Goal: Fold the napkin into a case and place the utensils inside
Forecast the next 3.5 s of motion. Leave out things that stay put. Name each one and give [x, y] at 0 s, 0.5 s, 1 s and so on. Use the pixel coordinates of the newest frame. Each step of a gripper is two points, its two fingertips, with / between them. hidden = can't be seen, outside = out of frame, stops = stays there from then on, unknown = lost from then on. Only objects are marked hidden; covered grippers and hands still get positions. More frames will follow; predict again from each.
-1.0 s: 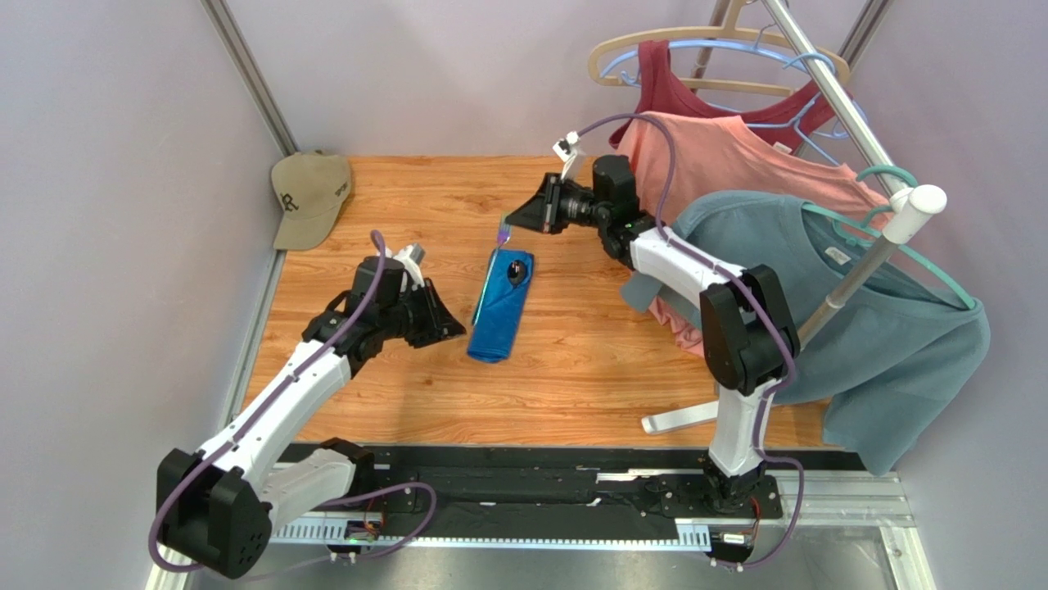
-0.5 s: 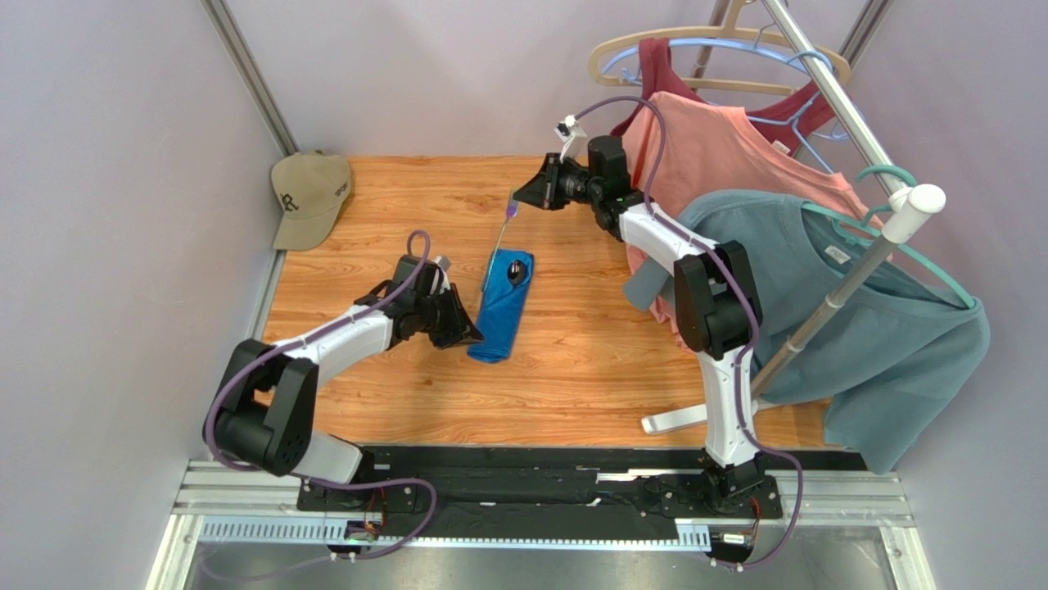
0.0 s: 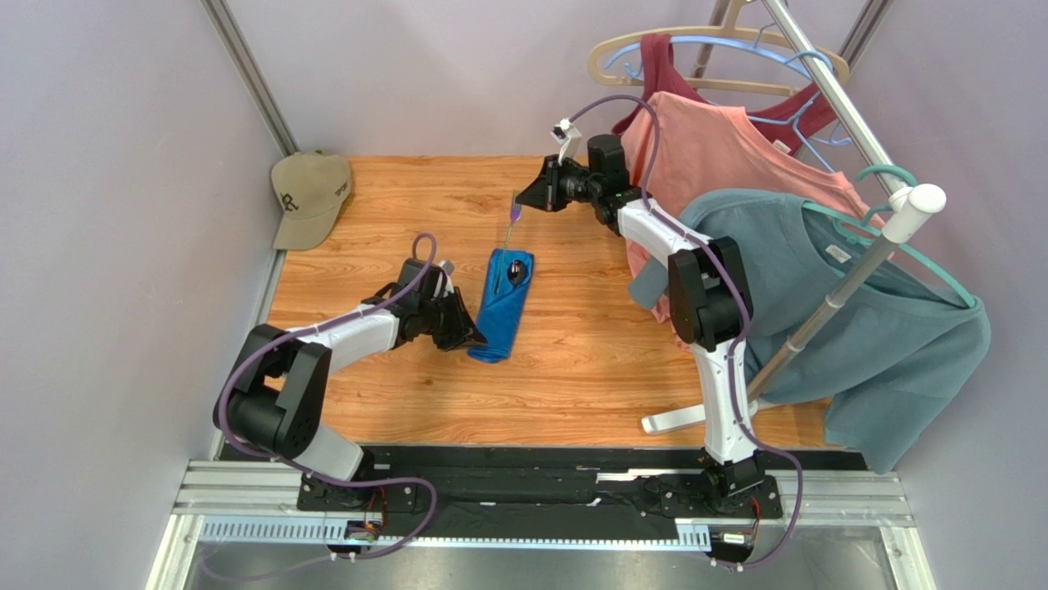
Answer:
iridescent purple fork: [506, 247] [504, 254] [508, 280] [500, 294] [498, 302] stops
robot's right gripper: [520, 198]/[520, 198] [517, 205]/[517, 205] [517, 234]/[517, 234] [501, 243]/[501, 243] [499, 259]/[499, 259] [501, 263]/[502, 263] [502, 266]/[514, 265] [509, 256]/[543, 251]

